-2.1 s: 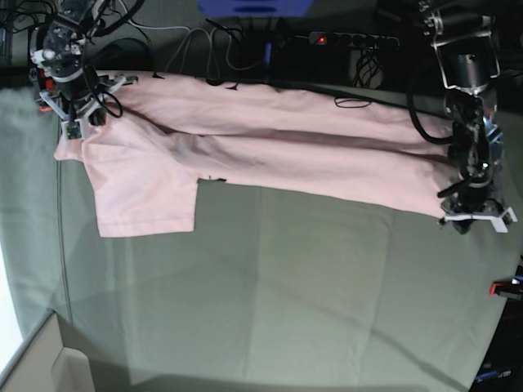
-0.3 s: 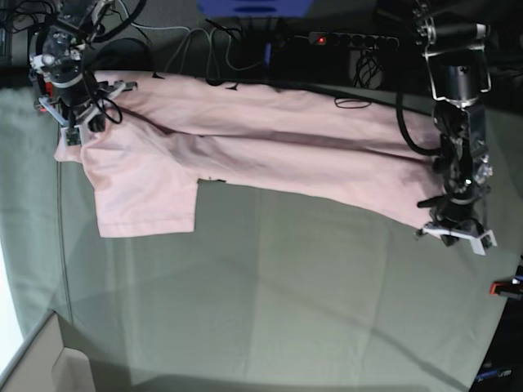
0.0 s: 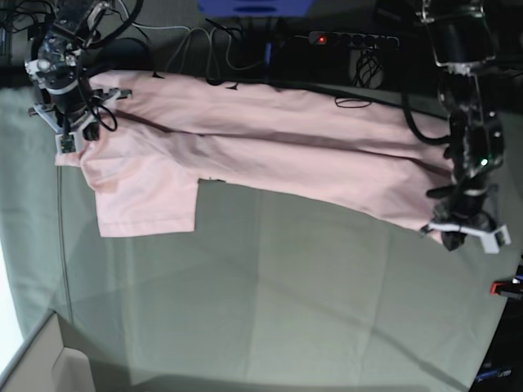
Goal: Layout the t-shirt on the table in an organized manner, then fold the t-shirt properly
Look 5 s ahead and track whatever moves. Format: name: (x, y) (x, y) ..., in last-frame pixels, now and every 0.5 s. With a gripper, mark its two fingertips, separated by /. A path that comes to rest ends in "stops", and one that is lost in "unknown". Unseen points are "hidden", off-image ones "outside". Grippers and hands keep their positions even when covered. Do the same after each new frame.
pink t-shirt: (246, 149) (258, 161) (269, 172) (262, 160) (254, 149) (252, 147) (250, 147) (249, 147) (248, 146) (252, 144) (263, 140)
robot's left gripper: (451, 247)/(450, 247) (498, 231)/(497, 232) (497, 265)/(496, 266) (492, 242)/(491, 243) (486, 209)/(485, 210) (479, 188)/(478, 189) (472, 174)/(469, 178) (479, 162)/(460, 185) (480, 156)/(461, 179) (481, 157)/(462, 180) (486, 166)/(466, 189)
robot's right gripper: (94, 134)/(92, 134) (81, 173)/(78, 173) (75, 241)/(72, 241) (71, 192)/(68, 192) (85, 131)/(82, 132) (102, 113)/(100, 113) (107, 107)/(94, 109) (76, 176)/(49, 176) (125, 207)/(102, 208) (110, 200)/(108, 200) (84, 174)/(82, 174)

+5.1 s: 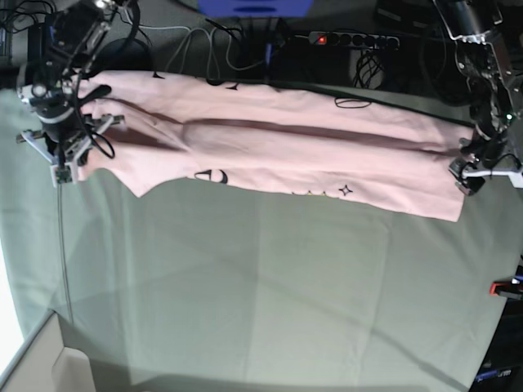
pink t-shirt: (265, 140) (265, 139) (265, 138) (264, 138) (263, 137) (256, 137) (235, 136) (220, 135) (214, 133) stops
robot's left gripper: (486, 167)/(466, 190) (486, 169)/(466, 192) (488, 175)/(468, 198) (470, 170)/(448, 190) (458, 174)/(455, 176) (451, 198)/(448, 200) (316, 192)/(312, 193) (238, 169)/(233, 167) (217, 154)/(213, 151) (226, 179)/(204, 163) (254, 139)/(241, 130)
robot's right gripper: (83, 162)/(81, 162) (68, 137)/(67, 138) (82, 127)/(81, 127) (83, 127)/(81, 127) (83, 127)/(81, 127) (83, 132)/(81, 132) (88, 136)/(86, 136) stops

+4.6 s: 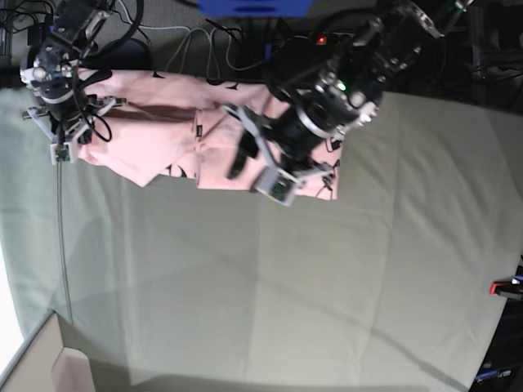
robot's left gripper: (249, 184)/(231, 173) (233, 131)/(221, 120) (212, 136)/(202, 122) (407, 203)/(392, 200) (426, 202)/(412, 201) (426, 206)/(413, 205) (427, 201)/(413, 201) (427, 201)/(414, 201) (428, 210)/(415, 210) (428, 207)/(414, 207) (428, 205)/(415, 205)
robot's right gripper: (87, 136)/(85, 136) (86, 136)/(84, 137) (92, 127)/(78, 128) (58, 138)/(29, 135) (79, 134)/(49, 134) (80, 129)/(50, 129) (92, 132)/(62, 133) (83, 125)/(82, 125) (76, 113)/(75, 113) (89, 99)/(63, 100) (89, 108)/(62, 107)

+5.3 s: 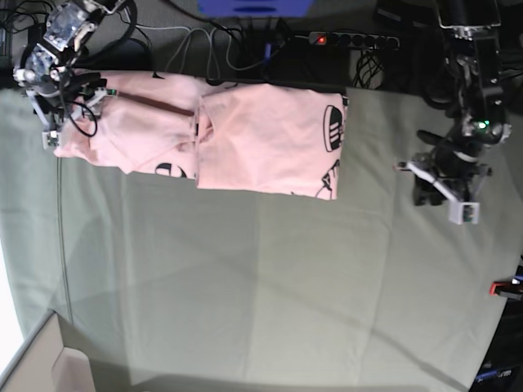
pink t-shirt: (210, 132) (209, 132) (213, 134) (222, 136) (236, 137) (249, 137) (254, 137) stops
robot's left gripper: (433, 201)/(420, 201) (465, 201)/(453, 203) (471, 200)/(459, 202) (471, 199)/(459, 201) (508, 188)/(497, 192) (521, 174)/(511, 179) (521, 170)/(511, 175) (519, 177)/(508, 182) (519, 177)/(508, 182) (518, 176)/(508, 181) (512, 177)/(501, 182)
robot's right gripper: (98, 108)/(72, 106) (93, 111)/(89, 111) (65, 138)/(61, 138) (147, 142)/(143, 143) (260, 153)/(256, 156) (288, 150)/(285, 154) (309, 141)/(288, 171) (247, 169)/(233, 181) (256, 152)/(238, 170) (288, 107)/(274, 127) (257, 119)/(238, 140)

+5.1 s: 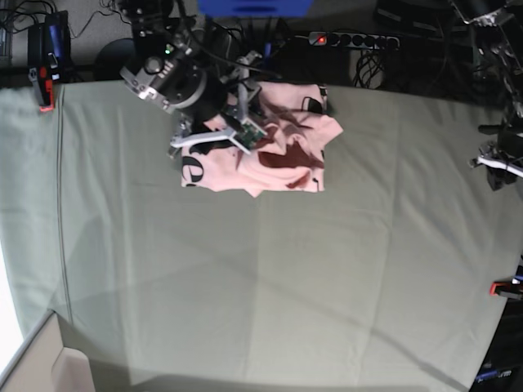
robot's right gripper: (252, 119)/(233, 141) (256, 115)/(238, 135) (254, 136)/(253, 138) (282, 125)/(281, 126) (224, 137)/(201, 158) (242, 128)/(220, 149) (252, 124)/(250, 126) (284, 84)/(268, 108) (282, 93)/(263, 120) (295, 67)/(283, 96) (277, 97)/(262, 127)

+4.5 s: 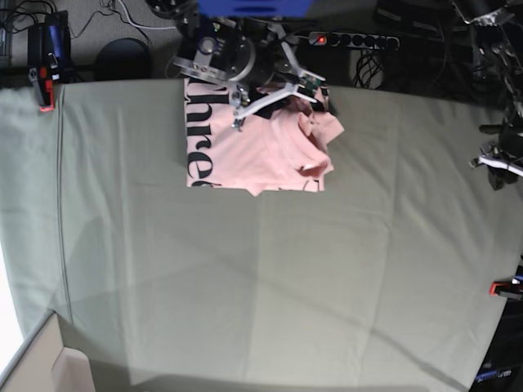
pink t-shirt: (258, 136) (260, 136) (261, 136) (261, 136) (261, 136) (261, 136) (261, 136) (264, 143) (268, 152) (256, 168) (220, 173)
robot's left gripper: (506, 179)/(495, 184) (507, 179)/(496, 184) (506, 177)/(495, 182) (506, 173)/(495, 177) (494, 178)/(483, 183) (401, 185)/(354, 172) (345, 170)/(302, 157) (331, 146)/(292, 138) (289, 126)/(281, 123) (295, 183)/(288, 177) (204, 203)/(203, 194)
robot's right gripper: (295, 67)/(283, 95) (279, 94)/(265, 124) (285, 123)/(273, 145) (302, 133)/(291, 153) (302, 153)/(280, 185) (216, 171)/(187, 194) (211, 173)/(182, 195) (211, 173)/(182, 195) (211, 162)/(182, 184) (138, 171)/(106, 183) (69, 138)/(38, 139)

